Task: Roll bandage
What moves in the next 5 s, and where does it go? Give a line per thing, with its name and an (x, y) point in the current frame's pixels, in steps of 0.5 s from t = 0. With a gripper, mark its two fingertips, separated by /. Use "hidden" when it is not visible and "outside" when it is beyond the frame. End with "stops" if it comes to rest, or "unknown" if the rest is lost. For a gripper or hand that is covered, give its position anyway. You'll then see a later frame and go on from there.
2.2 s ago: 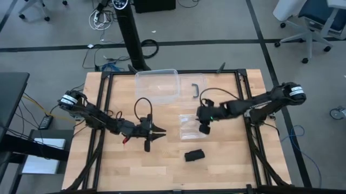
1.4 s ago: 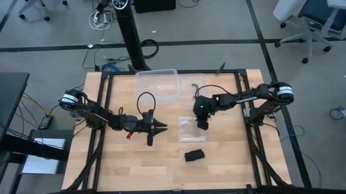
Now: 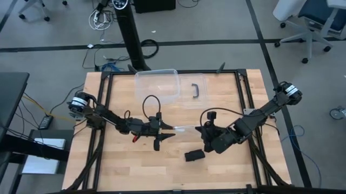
clear plastic zip bag: (188, 133) (188, 134) (188, 135) (187, 136) (187, 136) (187, 136) (187, 137) (187, 138) (187, 139) (187, 139) (185, 142)
robot's right gripper: (196, 128)/(196, 128) (196, 129)/(196, 129) (196, 134)/(196, 133) (194, 134)/(194, 132) (192, 132)/(192, 132) (193, 133)/(193, 133) (192, 132)/(192, 132) (192, 134)/(192, 134) (194, 141)/(194, 137) (191, 136)/(192, 133) (192, 146)/(192, 145)

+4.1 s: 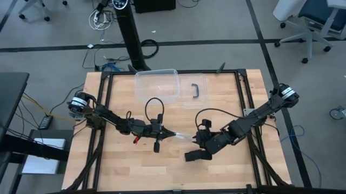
robot's right gripper: (193, 141)/(193, 138) (191, 135)/(191, 132) (192, 147)/(192, 146) (190, 149)/(190, 146) (193, 143)/(193, 139) (191, 139)/(191, 139) (191, 135)/(191, 135) (191, 136)/(191, 136) (192, 136)/(192, 136) (191, 139)/(191, 139) (190, 141)/(190, 141)

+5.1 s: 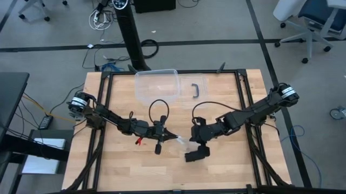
clear plastic zip bag: (186, 144) (185, 144) (184, 145) (181, 147) (180, 149) stops
robot's right gripper: (190, 141)/(190, 141) (189, 139)/(189, 139) (186, 139)/(186, 139) (186, 143)/(186, 143) (186, 141)/(186, 141) (188, 141)/(188, 141) (189, 142)/(189, 142) (188, 144)/(188, 144) (187, 144)/(187, 143) (186, 150)/(185, 146) (186, 148)/(186, 147)

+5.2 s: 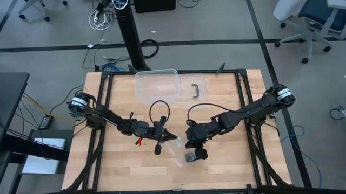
robot's left gripper: (177, 138)/(177, 138) (177, 138)/(177, 138) (177, 138)/(177, 138) (177, 138)/(177, 138) (178, 138)/(178, 138) (177, 139)/(177, 139) (185, 136)/(185, 136) (183, 138)/(183, 138) (184, 141)/(184, 141) stops
robot's right gripper: (186, 148)/(186, 147) (188, 149)/(187, 145) (189, 141)/(189, 141) (187, 144)/(187, 144) (182, 144)/(182, 144) (180, 148)/(180, 148) (180, 150)/(179, 146) (182, 153)/(181, 145) (183, 151)/(183, 151) (183, 150)/(182, 148) (184, 155)/(183, 150)

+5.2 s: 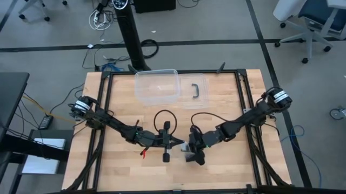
clear plastic zip bag: (179, 149) (175, 149) (176, 153) (177, 158) (171, 152) (171, 153) (172, 155) (173, 157) stops
robot's left gripper: (184, 142)/(184, 142) (185, 142)/(185, 142) (184, 142)/(184, 142) (183, 142)/(183, 142) (184, 141)/(184, 141) (184, 142)/(184, 142) (178, 145)/(178, 145) (175, 147)/(175, 147) (169, 145)/(169, 145) (164, 147)/(164, 147) (164, 147)/(164, 147)
robot's right gripper: (182, 151)/(182, 151) (176, 153)/(176, 152) (180, 159)/(179, 151) (182, 163)/(180, 158) (177, 153)/(176, 145) (180, 159)/(177, 149) (183, 163)/(180, 152) (183, 159)/(180, 148) (186, 155)/(182, 143) (200, 159)/(197, 147) (200, 159)/(198, 149)

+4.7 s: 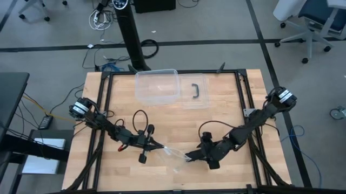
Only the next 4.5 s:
clear plastic zip bag: (172, 159) (172, 159) (171, 160) (172, 160) (172, 161) (172, 162) (171, 160) (169, 156) (168, 153) (168, 151)
black rolled bandage: (195, 156) (194, 155) (197, 146) (193, 148) (189, 151) (187, 151) (187, 151) (186, 150) (184, 150) (182, 149)
robot's left gripper: (164, 147)/(164, 147) (164, 147)/(164, 147) (164, 148)/(164, 148) (165, 149)/(165, 149) (167, 146)/(167, 146) (169, 147)/(169, 147) (175, 146)/(175, 146) (182, 142)/(182, 142) (183, 140)/(183, 140) (183, 139)/(183, 139)
robot's right gripper: (200, 160)/(197, 148) (199, 157)/(198, 150) (202, 146)/(202, 144) (194, 144)/(194, 142) (194, 149)/(193, 147) (193, 150)/(192, 148) (193, 151)/(192, 149) (193, 149)/(193, 147) (190, 149)/(189, 147) (189, 151)/(188, 149)

